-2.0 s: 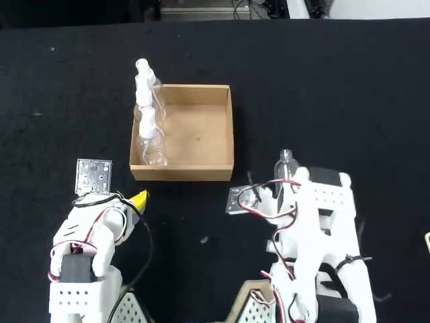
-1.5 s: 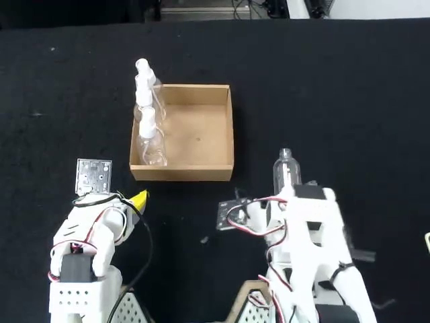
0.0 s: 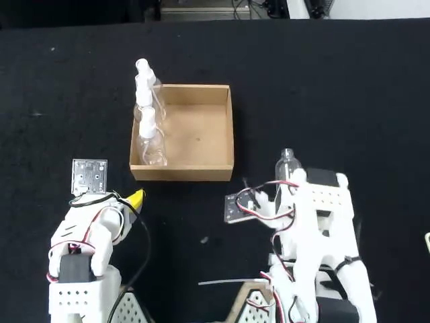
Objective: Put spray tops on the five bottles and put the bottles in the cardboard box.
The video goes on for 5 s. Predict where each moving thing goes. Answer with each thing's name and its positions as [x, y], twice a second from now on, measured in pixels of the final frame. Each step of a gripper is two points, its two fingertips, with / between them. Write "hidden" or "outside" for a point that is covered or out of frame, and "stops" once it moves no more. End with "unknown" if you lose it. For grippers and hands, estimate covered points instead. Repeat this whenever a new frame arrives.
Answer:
white spray top with tube: [257, 282] [255, 286] [255, 286] [253, 287] [252, 287] stops
left gripper: [143, 190]/[140, 189] [143, 190]/[140, 189] [143, 190]/[140, 189] [123, 182]/[119, 182] [102, 174]/[99, 174] [98, 173]/[95, 173] [110, 177]/[106, 176] [151, 203]/[147, 201] [197, 250]/[194, 243] [220, 282]/[219, 273] [236, 307]/[235, 294]
right gripper: [286, 254]/[292, 250] [282, 262]/[288, 258] [279, 240]/[286, 234] [238, 237]/[246, 231] [197, 235]/[205, 227] [222, 237]/[230, 228] [263, 243]/[271, 235] [301, 229]/[310, 225] [357, 201]/[367, 202] [414, 208]/[422, 213] [424, 215]/[429, 221]

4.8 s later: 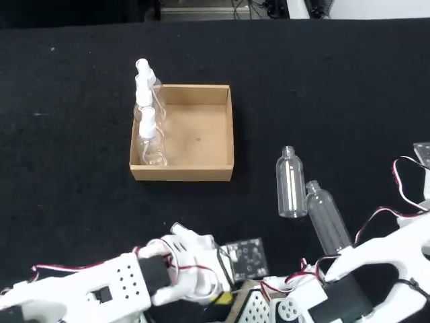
white spray top with tube: [250, 289] [250, 289] [250, 289] [250, 289] [250, 289] [249, 287] [240, 282] [236, 280] [236, 280] hidden hidden
left gripper: [234, 297]/[233, 287] [239, 321]/[239, 304] [235, 316]/[233, 298] [234, 315]/[232, 296] [232, 320]/[232, 300] [225, 308]/[225, 291] [195, 272]/[191, 256] [199, 286]/[197, 267] [217, 303]/[218, 282] [212, 298]/[213, 278] [198, 275]/[195, 258]

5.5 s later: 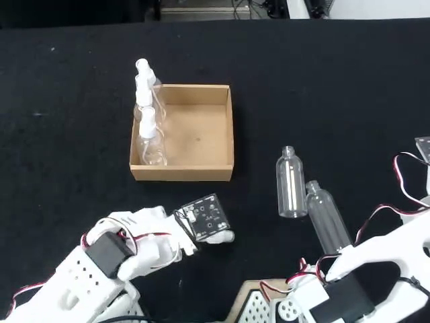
white spray top with tube: hidden hidden [173, 244] [167, 239] [165, 238] [162, 238] [155, 242] [137, 240] [103, 229] [69, 218] [69, 217]
white spray top with tube: [196, 240] hidden [212, 281] stops
left gripper: [183, 251]/[176, 238] [190, 256]/[181, 242] [175, 246]/[166, 236] [159, 232]/[149, 227] [154, 222]/[144, 223] [150, 214]/[140, 221] [148, 214]/[138, 220] [131, 212]/[121, 218] [92, 206]/[83, 215] [53, 201]/[44, 211] [51, 200]/[43, 211]
right gripper: [422, 213]/[429, 218] [417, 212]/[425, 217] [397, 205]/[406, 209] [360, 198]/[371, 200] [340, 203]/[355, 202] [324, 208]/[342, 204] [320, 210]/[339, 204] stops

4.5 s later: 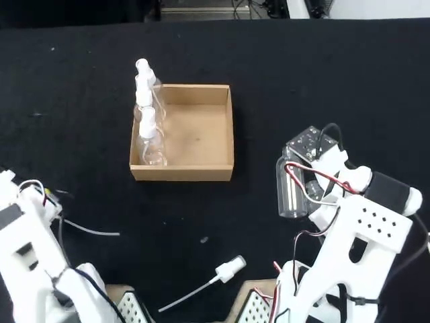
clear plastic bottle: [328, 221] [328, 221] [328, 221] [328, 221] [328, 221] [327, 220] [325, 220] [324, 219] [351, 247] [350, 253] [351, 253]
white spray top with tube: [69, 218] [69, 217] [69, 216] [65, 217] [56, 218] [59, 218] [66, 217] [73, 216] stops
left gripper: [53, 201]/[44, 211] [51, 200]/[43, 211] [49, 199]/[41, 210] [47, 195]/[38, 205] [43, 186]/[33, 195] [49, 183]/[39, 191] [57, 181]/[47, 189] [66, 179]/[55, 187] stops
right gripper: [318, 211]/[337, 205] [318, 211]/[337, 205] [318, 211]/[337, 205] [318, 211]/[340, 203] [318, 209]/[346, 200] [316, 212]/[345, 203] [315, 217]/[344, 207] [313, 221]/[342, 211] [338, 237]/[367, 233] stops

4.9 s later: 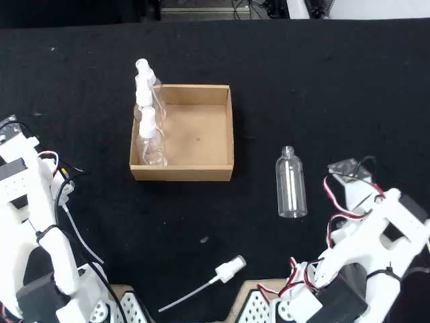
clear plastic bottle: [351, 254] [353, 252] [353, 244] [352, 236] [353, 227] [347, 192] [281, 137] [251, 135] [247, 140] [246, 142] [246, 144]
white spray top with tube: [75, 215] [75, 217] [76, 218] [76, 218] [73, 213] [60, 189] [73, 125] [134, 63] [185, 58] [232, 67] [256, 80]
left gripper: [68, 178]/[57, 187] [69, 180]/[58, 189] [69, 181]/[58, 190] [69, 181]/[58, 190] [67, 175]/[56, 184] [54, 146]/[42, 154] [73, 76]/[58, 77] [156, 18]/[124, 15] [217, 21]/[183, 11] [269, 37]/[238, 20] [287, 55]/[252, 33]
right gripper: [335, 238]/[365, 233] [338, 235]/[367, 231] [338, 227]/[368, 225] [335, 219]/[365, 218] [336, 211]/[366, 210] [333, 176]/[366, 174] [258, 128]/[301, 117] [224, 124]/[265, 109] [221, 129]/[260, 113] [221, 134]/[260, 117] [221, 136]/[259, 120]

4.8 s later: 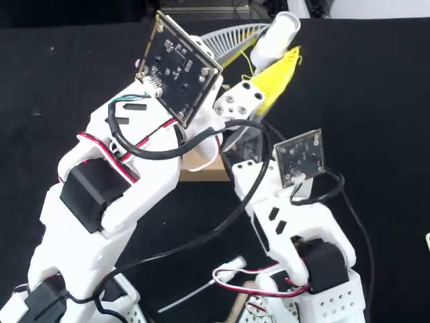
clear plastic bottle: [246, 144] [246, 143] [245, 143] [239, 128] [230, 108] [219, 105] [214, 105] [212, 107] [215, 107] [218, 106] [217, 102]
white spray top with tube: [259, 73] [252, 91] [244, 110] [240, 103] [235, 83] [222, 78] [214, 82] [210, 85] [214, 86] [218, 87] [218, 83]
left gripper: [300, 47]/[271, 25] [269, 68]/[225, 46] [238, 88]/[179, 68] [168, 113]/[124, 102] [95, 141]/[82, 142] [114, 163]/[111, 163] [119, 165]/[115, 165] stops
right gripper: [221, 137]/[259, 120] [221, 136]/[259, 120] [220, 136]/[259, 120] [216, 118]/[255, 106] [209, 95]/[248, 87] [200, 94]/[235, 85] [196, 96]/[228, 89] [193, 98]/[224, 91] [197, 96]/[228, 91] [202, 94]/[232, 90] [200, 90]/[230, 83]

